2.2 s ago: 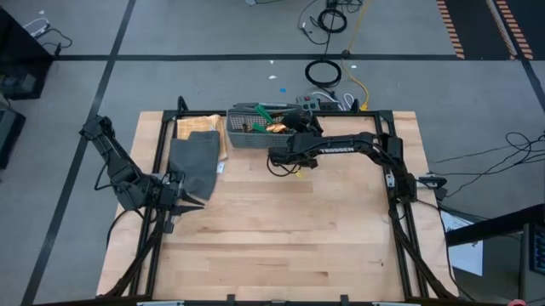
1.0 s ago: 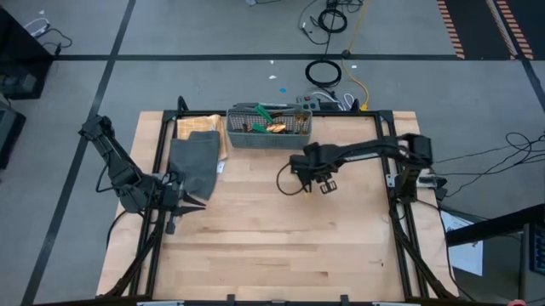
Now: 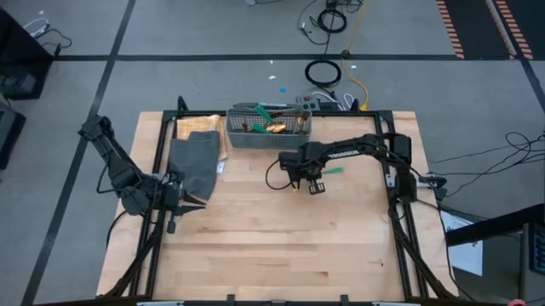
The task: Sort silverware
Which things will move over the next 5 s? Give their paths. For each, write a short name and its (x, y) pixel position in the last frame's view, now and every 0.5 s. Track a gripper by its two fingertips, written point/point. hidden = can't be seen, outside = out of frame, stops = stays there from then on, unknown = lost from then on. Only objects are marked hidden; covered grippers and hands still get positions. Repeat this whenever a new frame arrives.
green-handled utensil: (323, 173) hidden (294, 113) (295, 108) (290, 110) stops
robot's left gripper: (207, 205)/(206, 208) (207, 205)/(206, 208) (207, 205)/(206, 208) (207, 202)/(207, 204) (207, 201)/(207, 204) (207, 201)/(207, 204) (208, 196)/(208, 198) (191, 202)/(190, 206) (175, 196)/(173, 199) (179, 201)/(178, 204) (204, 194)/(204, 196)
robot's right gripper: (311, 177)/(310, 177) (262, 171)/(262, 171) (281, 118)/(281, 118) (307, 109)/(307, 109) (307, 119)/(307, 119) (304, 122)/(306, 121) (305, 117)/(311, 112) (343, 149)/(344, 140) (360, 159)/(360, 150) (347, 168)/(347, 159) (344, 172)/(344, 163)

